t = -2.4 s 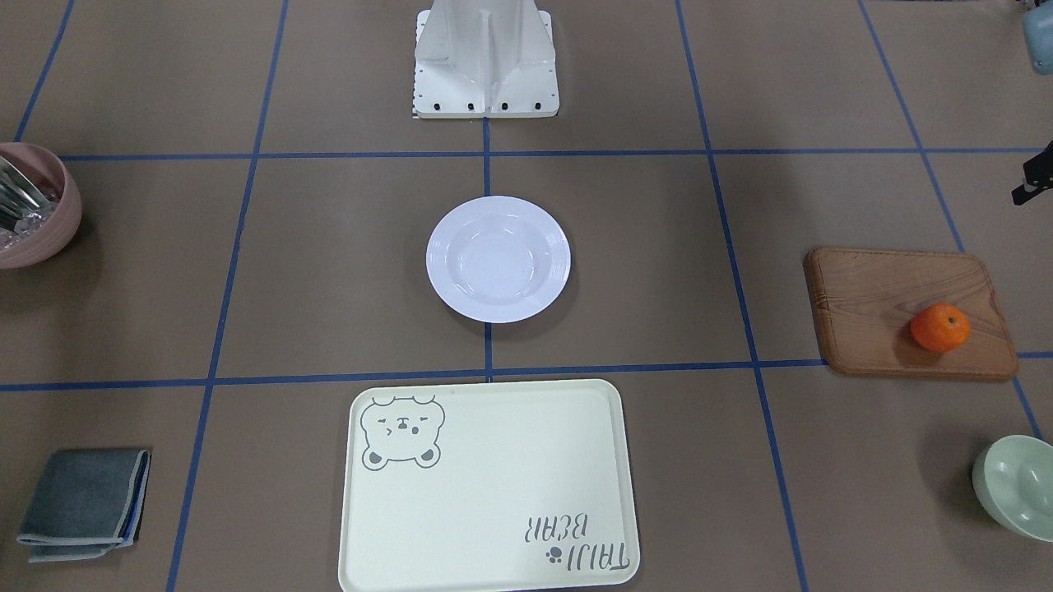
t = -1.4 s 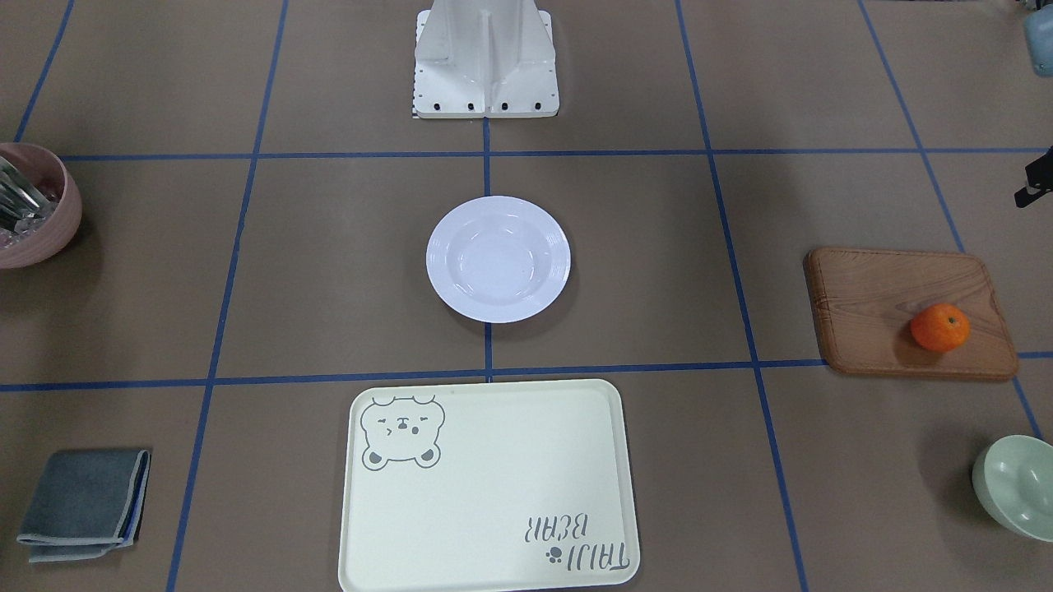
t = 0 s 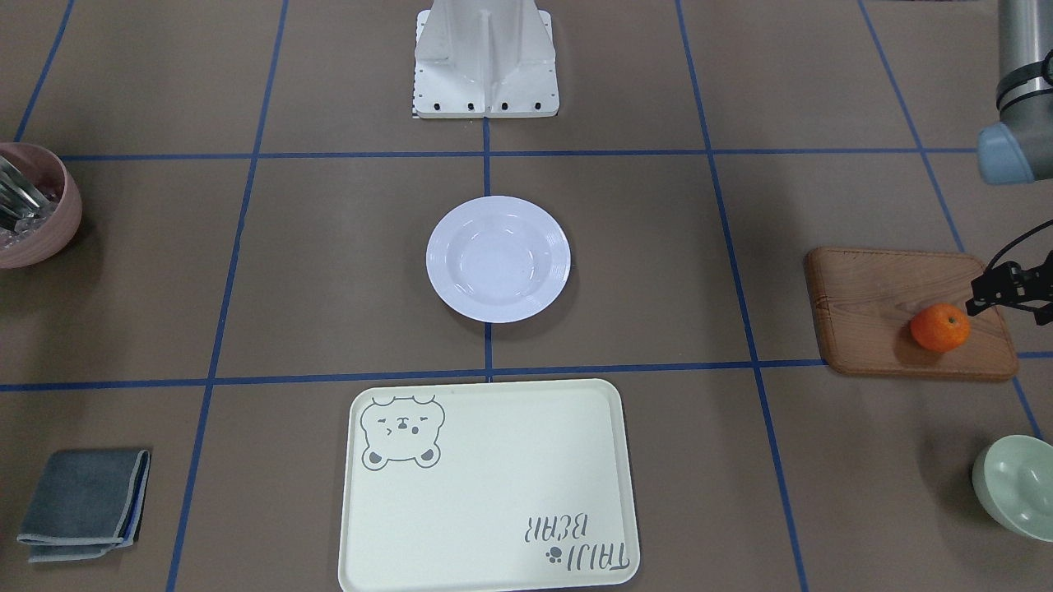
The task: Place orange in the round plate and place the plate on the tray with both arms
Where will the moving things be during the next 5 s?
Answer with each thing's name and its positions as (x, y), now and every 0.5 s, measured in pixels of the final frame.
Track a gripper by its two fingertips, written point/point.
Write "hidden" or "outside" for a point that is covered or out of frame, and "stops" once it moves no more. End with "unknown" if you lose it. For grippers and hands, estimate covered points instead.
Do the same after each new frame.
orange: (939, 327) (939, 327) (939, 327) (939, 327) (896, 326) (830, 321) (682, 294) (534, 267) (512, 261) (502, 256) (494, 252)
robot's left gripper: (1017, 325)/(954, 317) (998, 325)/(939, 321) (972, 326)/(915, 323) (962, 324)/(908, 321) (945, 329)/(902, 326) (838, 312)/(795, 314) (636, 267)/(594, 273) (538, 252)/(496, 258) (526, 242)/(485, 247) (525, 243)/(484, 247) (531, 243)/(476, 248)
robot's right gripper: outside outside (10, 278)/outside (20, 280)/outside (24, 284)/outside (25, 286)/outside (40, 289)/outside (91, 293)/(25, 315) (148, 293)/(83, 314) (237, 282)/(177, 300) (340, 255)/(284, 266)

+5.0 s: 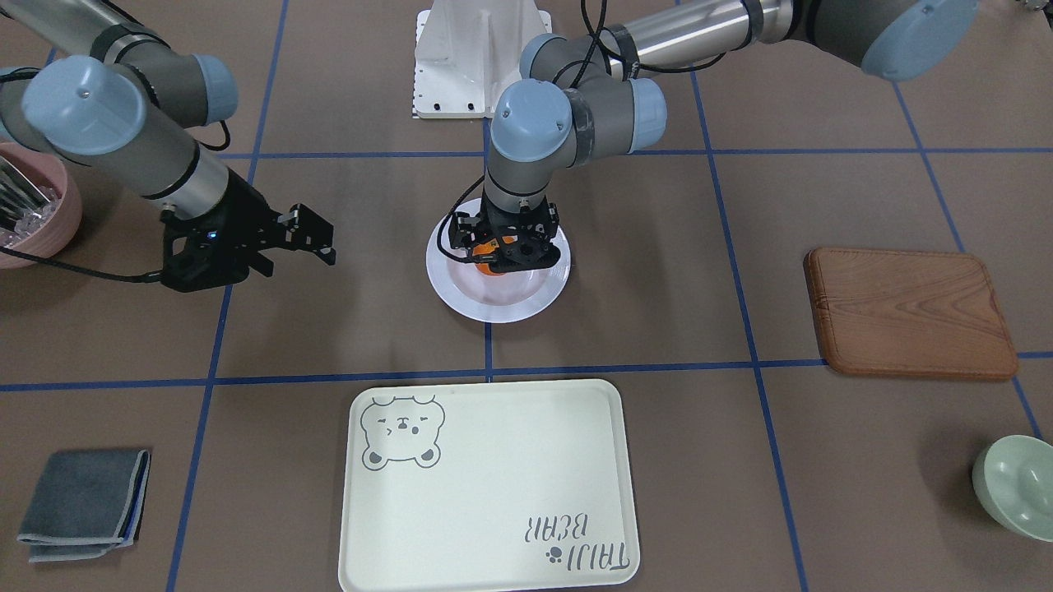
orange: (494, 252) (494, 252) (494, 252) (495, 252) (502, 252) (508, 253) (515, 254) (521, 283) (526, 314) (508, 403) (497, 468)
white round plate: (498, 258) (498, 258) (498, 258) (499, 258) (505, 259) (511, 260) (516, 262) (510, 278) (503, 297) (494, 380) (489, 442)
robot's left gripper: (530, 242)/(476, 247) (577, 247)/(519, 253) (653, 239)/(597, 247) (661, 239)/(605, 248) (664, 239)/(609, 248) (666, 239)/(611, 248) (668, 239)/(613, 249) (684, 235)/(629, 245) (710, 238)/(656, 248) (746, 247)/(692, 258) (756, 239)/(702, 249)
robot's right gripper: (333, 257)/(277, 269) (409, 237)/(360, 246) (448, 245)/(411, 249) (459, 237)/(427, 242) (465, 237)/(441, 241) (463, 237)/(455, 238) (470, 233)/(466, 234) (469, 233)/(467, 233) (458, 255)/(457, 256) (455, 322)/(455, 322) (472, 378)/(472, 378)

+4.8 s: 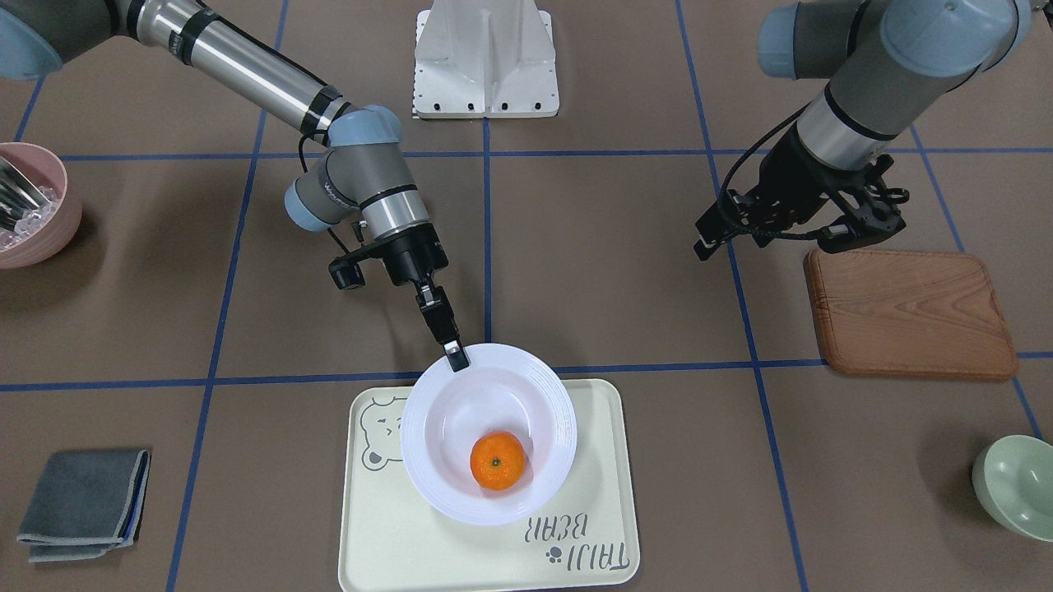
orange: (497, 460) (496, 483) (495, 505) (494, 497) stops
white round plate: (489, 434) (489, 456) (490, 477) stops
robot's left gripper: (755, 241)/(701, 252) (756, 237)/(701, 247) (755, 237)/(701, 246) (755, 237)/(701, 247) (757, 239)/(703, 249) (801, 246)/(744, 250) (929, 245)/(864, 238) outside/(994, 241) outside/(1007, 240) outside/(1006, 238) outside/(995, 230)
robot's right gripper: (464, 363)/(464, 363) (476, 397)/(476, 397) (480, 405)/(480, 401) (480, 354)/(480, 345) (424, 320)/(418, 312) (294, 315)/(273, 311) (72, 332)/(30, 333) outside outside outside outside

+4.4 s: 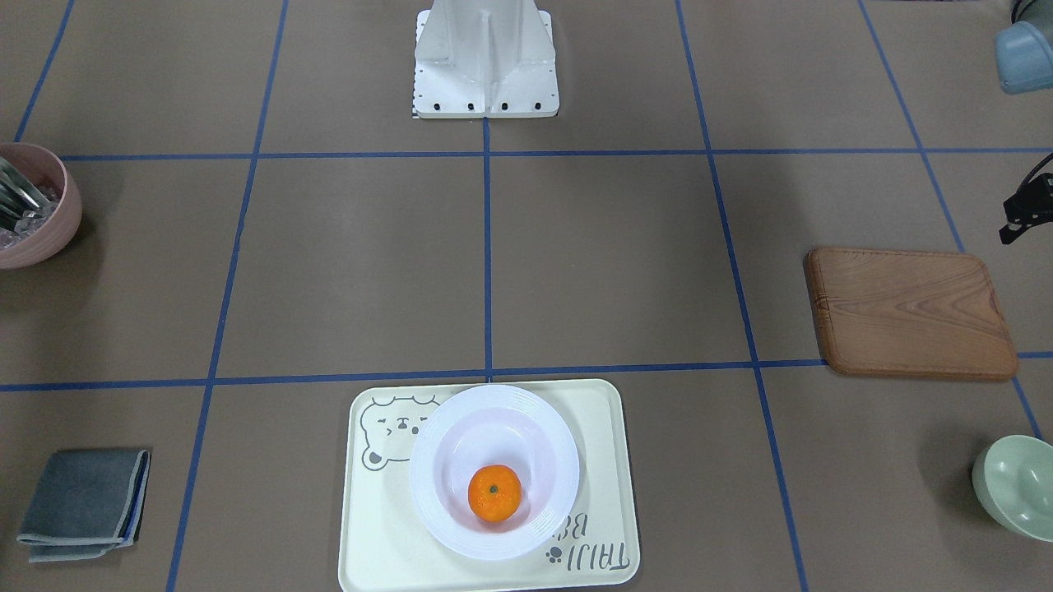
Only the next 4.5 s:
robot's left gripper: outside/(1006, 239) outside/(998, 232) outside/(993, 223) outside/(992, 214) outside/(992, 212) outside/(992, 216) outside/(990, 216) stops

